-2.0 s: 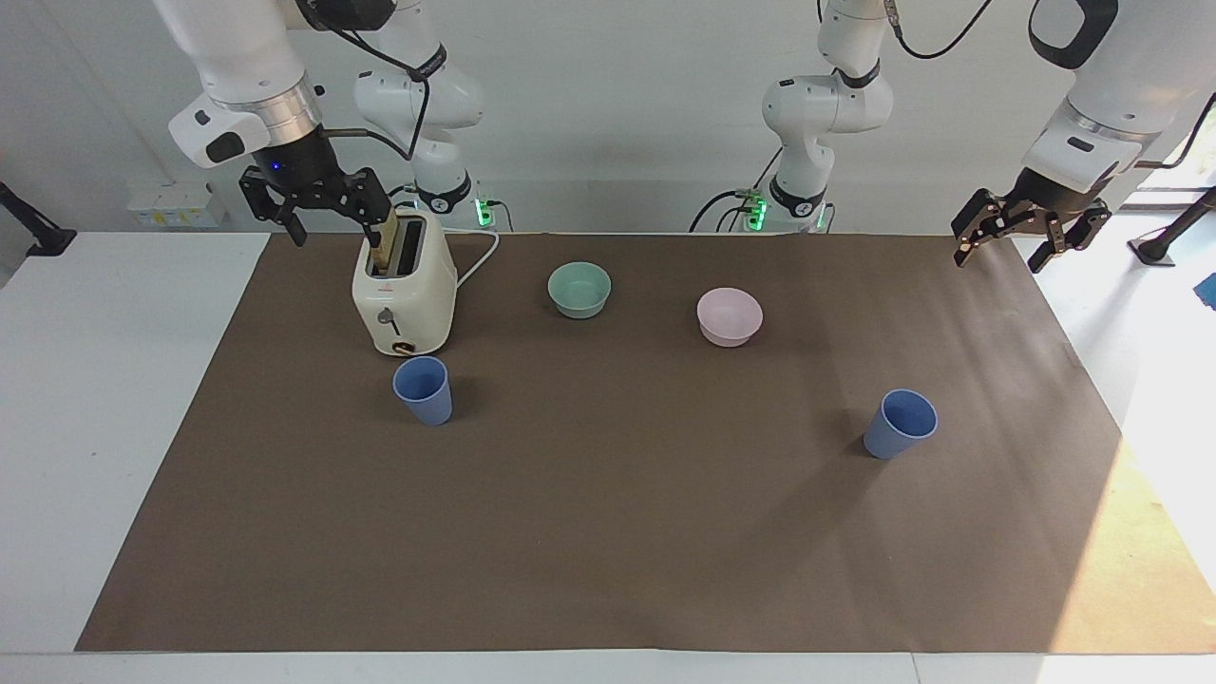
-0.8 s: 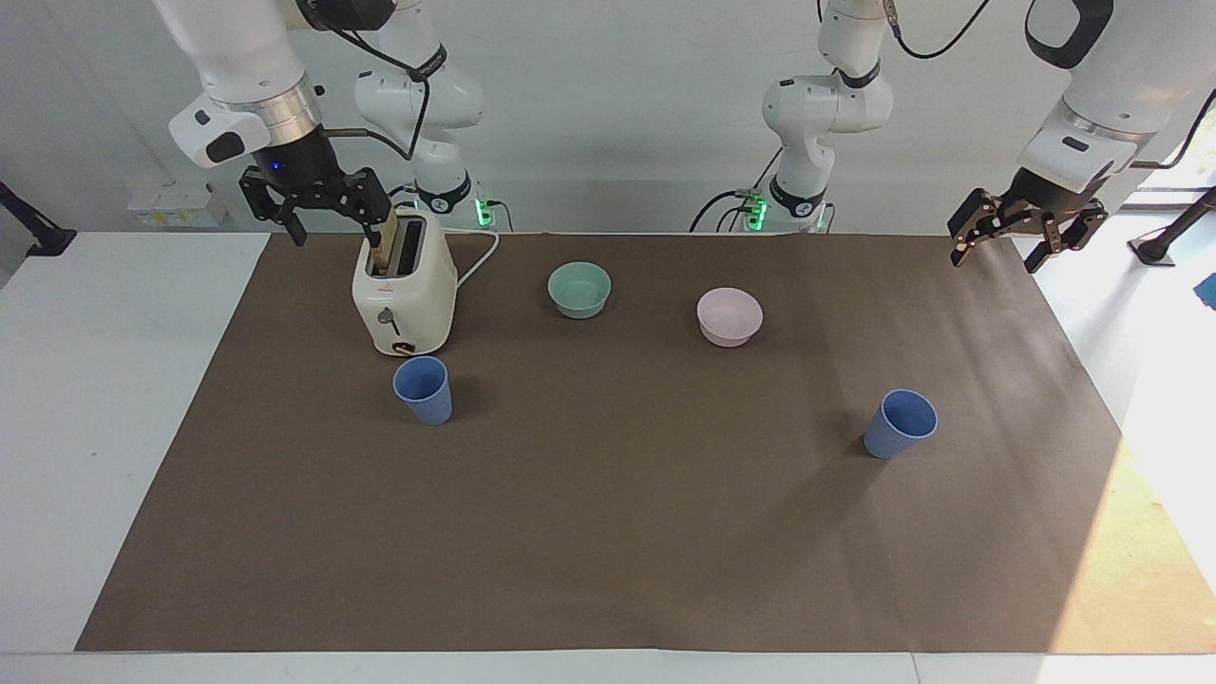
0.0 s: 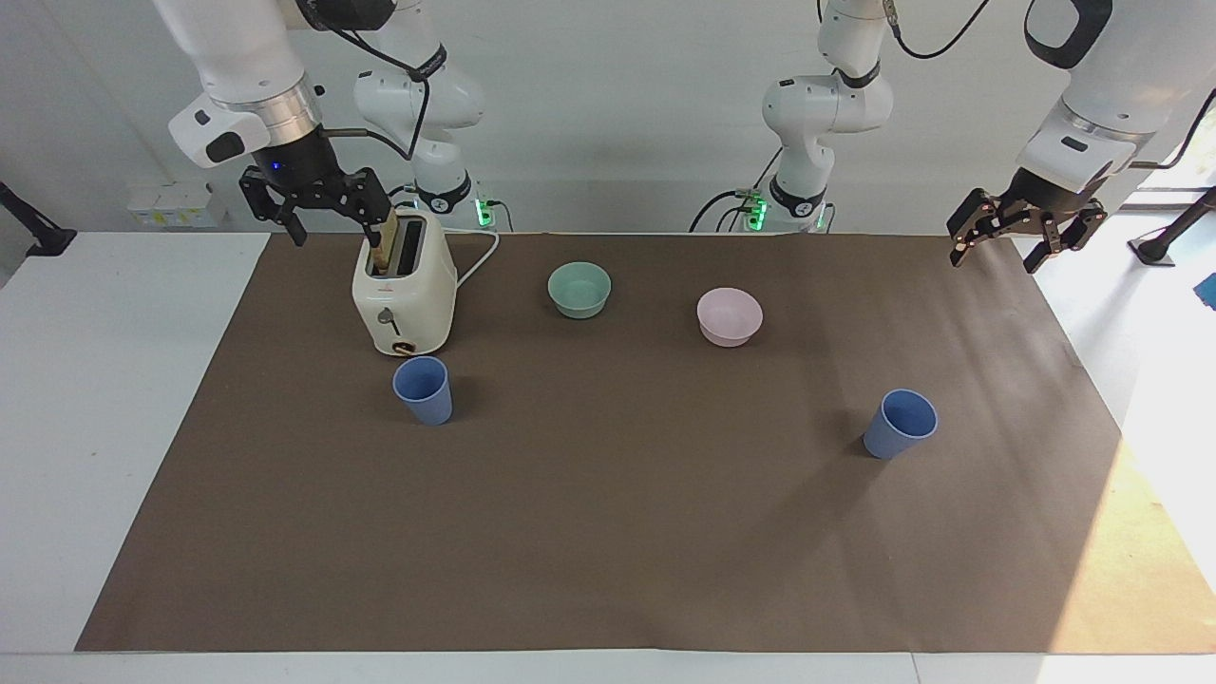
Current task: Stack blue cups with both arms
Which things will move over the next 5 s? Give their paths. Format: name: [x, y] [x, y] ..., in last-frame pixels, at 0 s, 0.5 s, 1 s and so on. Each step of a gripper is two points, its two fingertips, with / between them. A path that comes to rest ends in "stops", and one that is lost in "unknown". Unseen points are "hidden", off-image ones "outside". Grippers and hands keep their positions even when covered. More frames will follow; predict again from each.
robot's left gripper: [959, 262]/[1028, 267] [959, 262]/[1028, 267] [959, 262]/[1028, 267] [959, 262]/[1028, 267] [958, 262]/[1028, 268] [958, 263]/[1027, 268] [953, 275]/[1021, 280] [942, 308]/[1008, 312] [932, 344]/[996, 348] [911, 392]/[970, 396] [906, 426]/[947, 429]

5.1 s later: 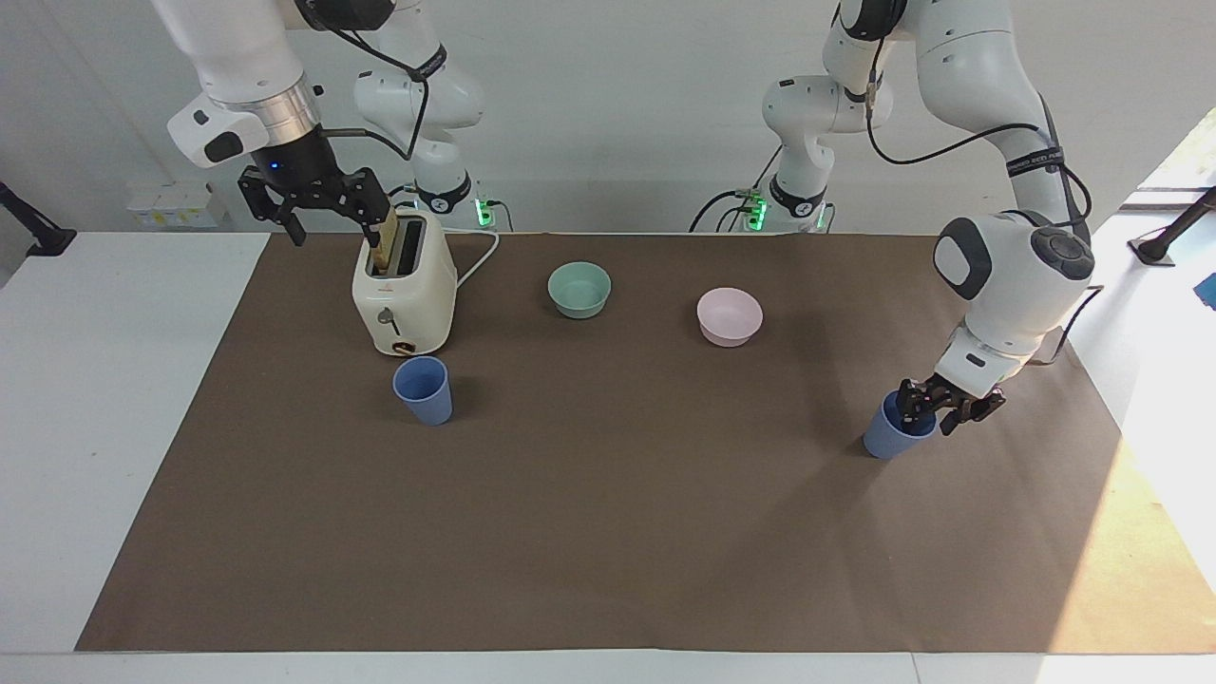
blue cup: [901, 424] [897, 427] [855, 420] [734, 404] [650, 385] stops
blue cup: [424, 389] [424, 389] [424, 389] [424, 389] [424, 389] [424, 389] [424, 389] [424, 389] [424, 390] [427, 390] [453, 368]
robot's left gripper: [907, 429]/[945, 431] [922, 431]/[926, 431] [897, 425]/[900, 425] [757, 408]/[761, 408] [668, 390]/[671, 391] [665, 394]/[698, 399] [724, 388]/[782, 396] [847, 345]/[909, 352] [971, 293]/[1038, 298] [976, 259]/[1042, 264] [971, 257]/[1037, 262]
robot's right gripper: [303, 241]/[372, 243] [303, 241]/[372, 243] [303, 241]/[372, 243] [301, 241]/[371, 243] [295, 247]/[362, 251] [308, 286]/[373, 289] [338, 339]/[396, 342] [360, 378]/[413, 380] [378, 388]/[416, 390] [398, 390]/[401, 390] [425, 363]/[428, 363]

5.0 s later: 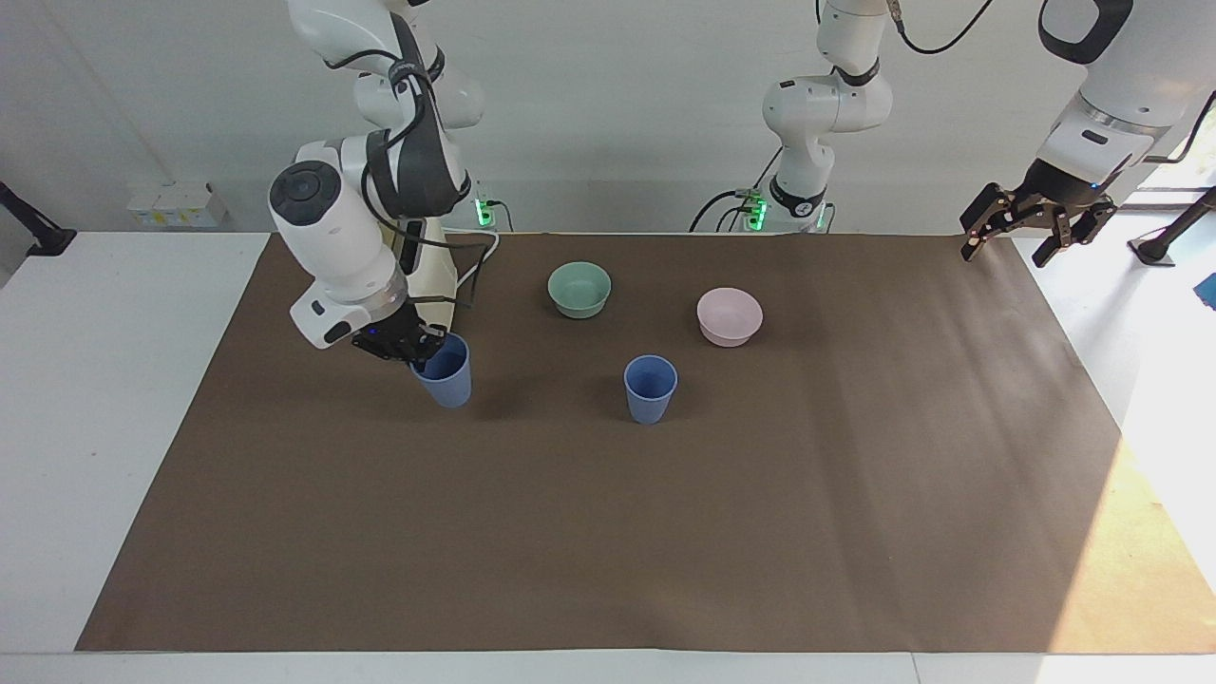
blue cup: [445, 371] [543, 344] [614, 335] [650, 351] [652, 355] [652, 371] [652, 380] stops
robot's right gripper: [418, 366]/[421, 366] [512, 335]/[516, 336] [585, 327]/[588, 327] [621, 344]/[624, 344] [622, 346]/[625, 346] [624, 362]/[626, 362] [606, 360]/[648, 363] [534, 336]/[597, 340] [408, 300]/[476, 302] [353, 266]/[423, 271] [293, 260]/[361, 268]

